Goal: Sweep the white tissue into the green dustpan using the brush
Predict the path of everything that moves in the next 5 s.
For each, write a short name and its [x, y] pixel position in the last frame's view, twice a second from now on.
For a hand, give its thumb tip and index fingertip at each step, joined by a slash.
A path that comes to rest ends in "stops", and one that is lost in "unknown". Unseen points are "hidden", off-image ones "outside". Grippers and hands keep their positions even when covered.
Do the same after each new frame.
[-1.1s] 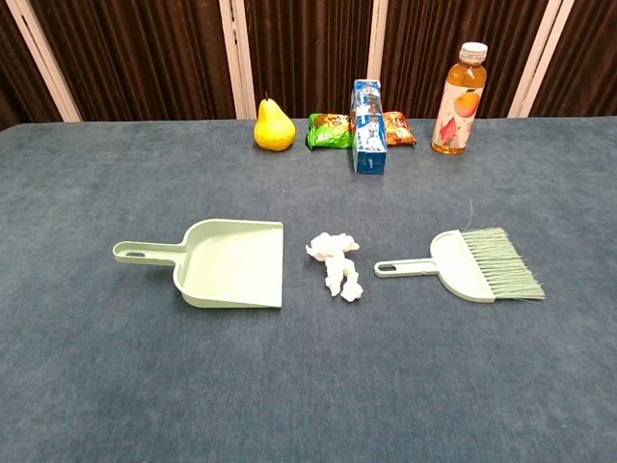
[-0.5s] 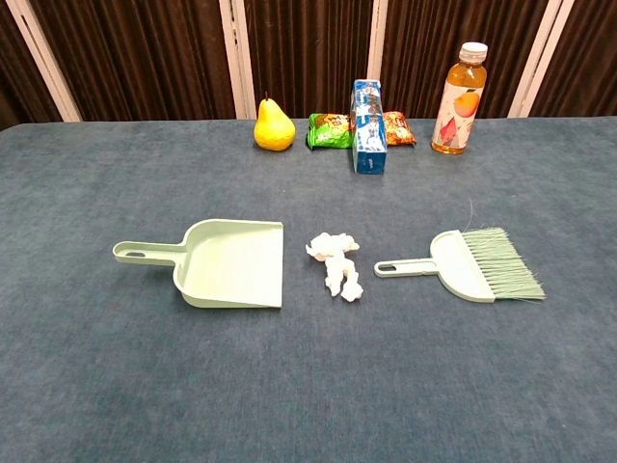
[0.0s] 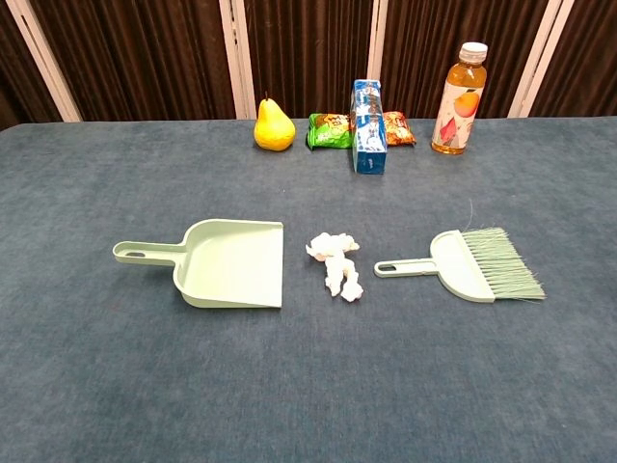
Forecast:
green hand brush: [470, 266] [470, 266] [470, 266] [470, 266] [470, 266] [472, 269] [460, 255] [441, 216] [448, 198] [458, 197] [464, 200]
left robot hand: outside outside outside outside outside outside outside outside [22, 232]/[60, 168] [77, 248]/[103, 212] [129, 265]/[147, 239]
right robot hand: outside [516, 231]/[497, 197] [463, 249]/[448, 219] [428, 269]/[418, 243] [429, 278]/[421, 254] [428, 282]/[424, 261] [426, 251]/[425, 233] [427, 187]/[427, 172] [444, 165]/[442, 151] [457, 164]/[454, 151] [464, 166]/[460, 154]

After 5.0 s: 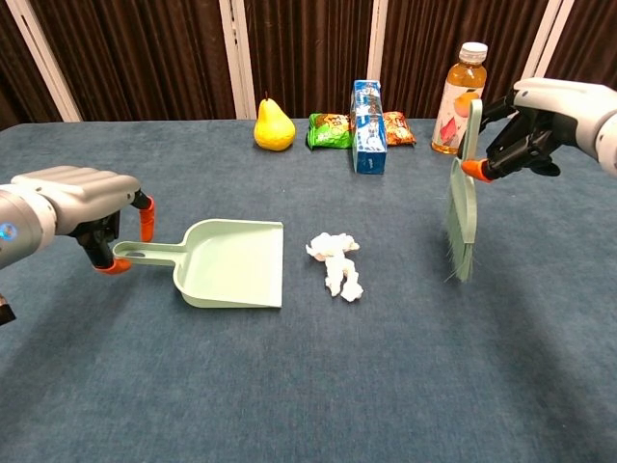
green dustpan: [222, 262] [223, 266] [235, 264] [258, 265] [269, 267] [269, 269] stops
crumpled white tissue: [336, 263] [336, 263] [336, 263] [338, 264] [295, 268] [264, 271] stops
green hand brush: [464, 200] [466, 205] [444, 223] [389, 235] [295, 210] [304, 186] [392, 177] [483, 174] [555, 190] [502, 258] [492, 272]
left robot hand: [129, 265]/[147, 239] [145, 260]/[156, 242] [156, 253]/[169, 235] [180, 253]/[191, 237] [191, 259]/[202, 242] [185, 273]/[203, 236] [167, 277]/[196, 210] [111, 231]/[145, 142] [15, 244]/[60, 129] [2, 250]/[32, 145] outside
right robot hand: [464, 166]/[460, 154] [467, 172]/[464, 161] [445, 191]/[443, 178] [379, 205]/[378, 190] [287, 165]/[293, 151] [302, 138]/[306, 125] [392, 139]/[391, 125] [484, 143]/[479, 128] [559, 171]/[550, 141] [499, 246]/[473, 159] [591, 241]/[561, 143]

